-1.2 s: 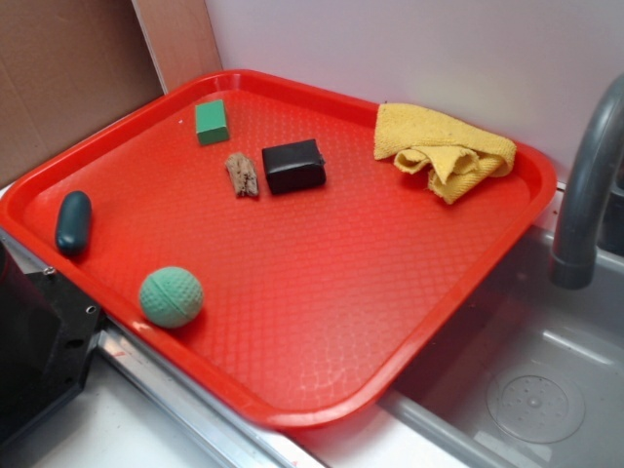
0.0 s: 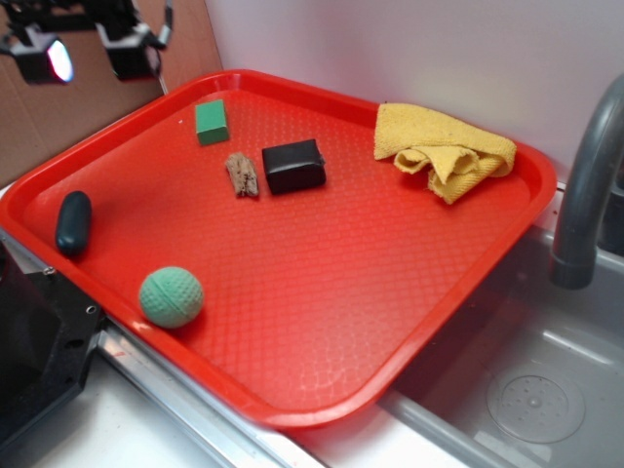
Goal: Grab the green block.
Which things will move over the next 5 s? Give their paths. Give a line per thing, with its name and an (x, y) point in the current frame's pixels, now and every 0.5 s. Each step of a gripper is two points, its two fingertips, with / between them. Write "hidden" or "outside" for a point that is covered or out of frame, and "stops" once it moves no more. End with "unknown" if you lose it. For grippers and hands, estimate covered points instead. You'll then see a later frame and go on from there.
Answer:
green block: (212, 122) (212, 122) (212, 122) (212, 122) (212, 122) (212, 122) (219, 117) (228, 111) (231, 110) (219, 108) (196, 61)
robot's right gripper: (66, 85)/(138, 82) (120, 116)/(187, 111) (143, 121)/(208, 115) (143, 121)/(208, 115) (160, 118)/(223, 105) (179, 120)/(240, 103) (193, 132)/(253, 119) (206, 133)/(252, 126) (216, 133)/(246, 129) (212, 143)/(243, 141) (206, 86)/(243, 95)

